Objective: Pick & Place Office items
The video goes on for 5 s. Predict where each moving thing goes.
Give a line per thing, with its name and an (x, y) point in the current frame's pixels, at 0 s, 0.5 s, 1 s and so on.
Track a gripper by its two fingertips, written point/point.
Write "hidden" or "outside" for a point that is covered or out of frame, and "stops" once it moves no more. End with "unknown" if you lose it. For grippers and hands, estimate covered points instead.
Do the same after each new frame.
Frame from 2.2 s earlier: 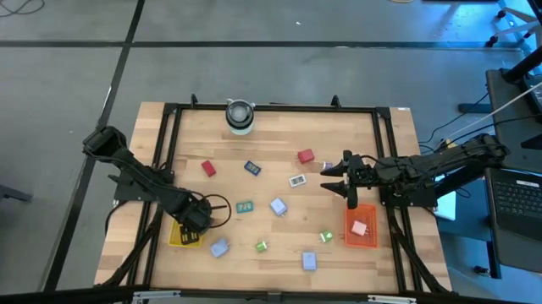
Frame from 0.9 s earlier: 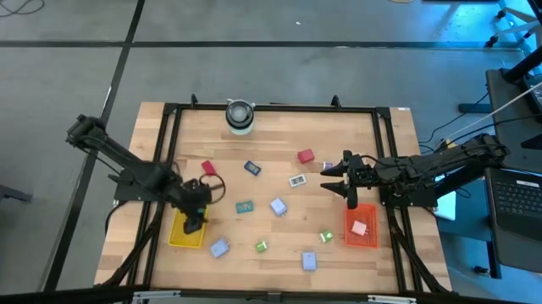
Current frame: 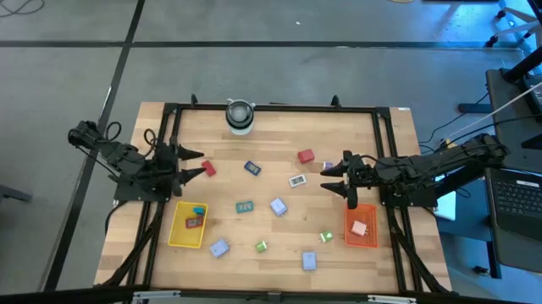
robot's left gripper: (205, 155)/(207, 168) (198, 142)/(203, 153) (197, 143)/(204, 150) (191, 149)/(199, 158) (196, 153)/(200, 164) (200, 155)/(197, 168) (208, 158)/(201, 169) (211, 161)/(203, 171) (213, 165)/(205, 175) (210, 167)/(202, 176) (208, 169)/(203, 175)

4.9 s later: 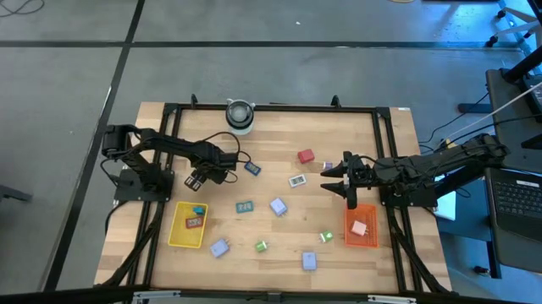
red eraser: hidden hidden (239, 154) (228, 142) (215, 151) (202, 159) (199, 187) (200, 209) hidden hidden hidden
robot's left gripper: (208, 169)/(203, 175) (217, 168)/(215, 175) (240, 151)/(240, 159) (229, 138)/(231, 147) (218, 148)/(218, 157) (205, 154)/(204, 163) (202, 187)/(199, 194) (200, 214)/(199, 220) (189, 223)/(191, 230) (183, 221)/(186, 229) (183, 221)/(186, 229)

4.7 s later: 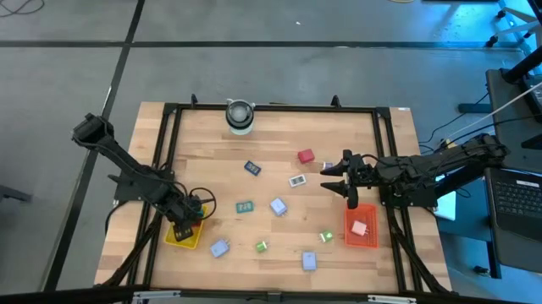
robot's left gripper: (183, 221)/(186, 229) (184, 221)/(187, 229) (189, 218)/(192, 229) (228, 167)/(230, 181) (219, 135)/(223, 149) (217, 123)/(222, 134) (219, 126)/(223, 138) (222, 132)/(224, 144) stops
robot's right gripper: (320, 185)/(320, 173) (320, 185)/(320, 174) (320, 184)/(320, 173) (324, 171)/(326, 159) (335, 161)/(339, 150) (330, 158)/(338, 150) (329, 167)/(334, 156) (328, 171)/(333, 158) (325, 171)/(329, 159) stops

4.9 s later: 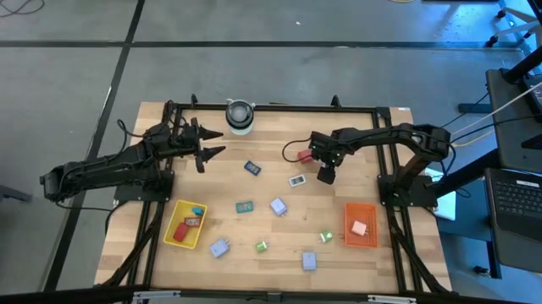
purple and white plug: hidden hidden hidden hidden hidden (359, 129) (350, 150) (351, 166) (353, 179) (354, 194) (355, 209)
robot's right gripper: (324, 173)/(329, 162) (325, 172)/(329, 161) (326, 170)/(328, 164) (325, 169)/(327, 164) (325, 145)/(328, 139) (353, 135)/(356, 130) (342, 157)/(345, 152) (348, 173)/(348, 167) (352, 189)/(350, 183) (352, 206)/(350, 202) (355, 219)/(356, 215)

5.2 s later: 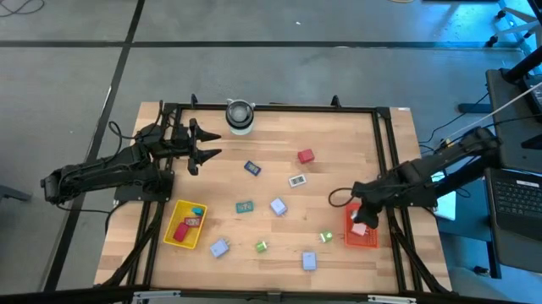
orange basket: (361, 225) (360, 222) (360, 219) (360, 216) stops
robot's right gripper: (355, 222)/(357, 217) (356, 222)/(358, 217) (354, 219)/(356, 213) (353, 215)/(355, 209) (351, 212)/(354, 205) (346, 212)/(351, 202) (347, 199)/(351, 188) (316, 190)/(316, 175) (323, 217)/(321, 202) (326, 232)/(322, 215) (330, 241)/(326, 225)

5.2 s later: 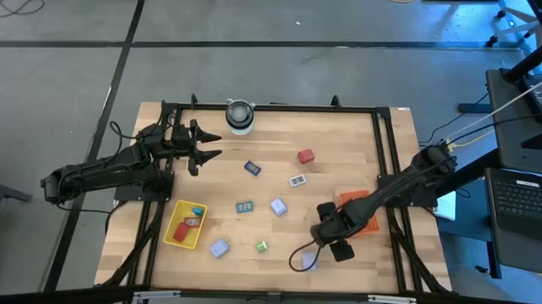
robot's left gripper: (222, 139)/(222, 151) (222, 139)/(222, 151) (222, 139)/(222, 151) (222, 139)/(222, 151) (222, 139)/(222, 151) (222, 139)/(222, 151) (220, 146)/(217, 159) stops
robot's right gripper: (331, 245)/(325, 230) (328, 243)/(323, 227) (327, 240)/(323, 229) (326, 239)/(324, 231) (327, 236)/(325, 228) (320, 229)/(318, 221) (313, 208)/(312, 199) (334, 203)/(335, 195) (350, 208)/(351, 201) (355, 212)/(357, 205) (355, 210)/(357, 203)

